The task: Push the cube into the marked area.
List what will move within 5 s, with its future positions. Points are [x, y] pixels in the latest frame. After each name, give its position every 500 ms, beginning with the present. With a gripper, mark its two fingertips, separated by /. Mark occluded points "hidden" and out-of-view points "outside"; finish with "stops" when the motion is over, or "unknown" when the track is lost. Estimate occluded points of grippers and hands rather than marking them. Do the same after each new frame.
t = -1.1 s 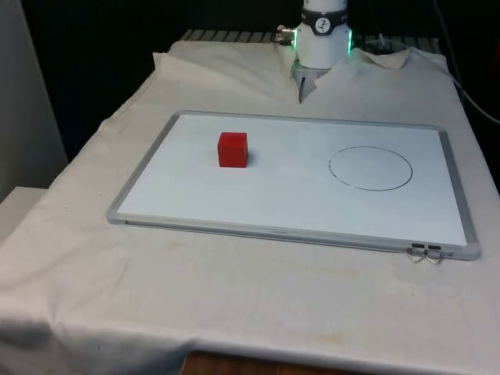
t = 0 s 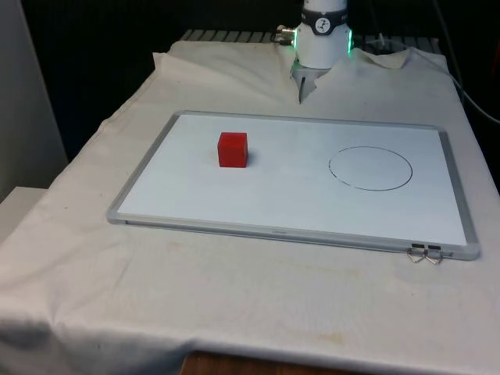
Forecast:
red cube: [233, 150] [233, 150] [233, 150] [233, 150] [233, 150] [233, 150] [233, 150] [237, 150] [255, 153] [274, 155] [298, 157]
black robot gripper: outside outside outside [206, 84]/[210, 84] [198, 111]/[203, 111] [199, 133]/[203, 133] [202, 152]/[206, 152] [219, 148]/[223, 148] [235, 152]/[240, 151] [254, 158]/[259, 157] [279, 161]/[283, 160]

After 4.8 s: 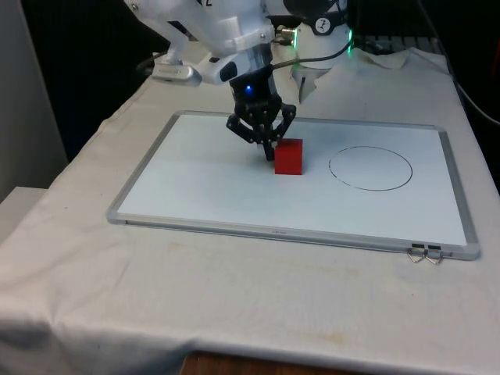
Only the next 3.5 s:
red cube: [288, 156] [313, 158] [340, 159] [366, 159] [375, 160] stops
black robot gripper: [269, 160]/[273, 159] [293, 162]/[298, 160] [319, 163]/[324, 161] [345, 163]/[350, 162] [344, 162]/[349, 161] [324, 159]/[329, 158] [314, 147]/[318, 147] [309, 139]/[314, 138]

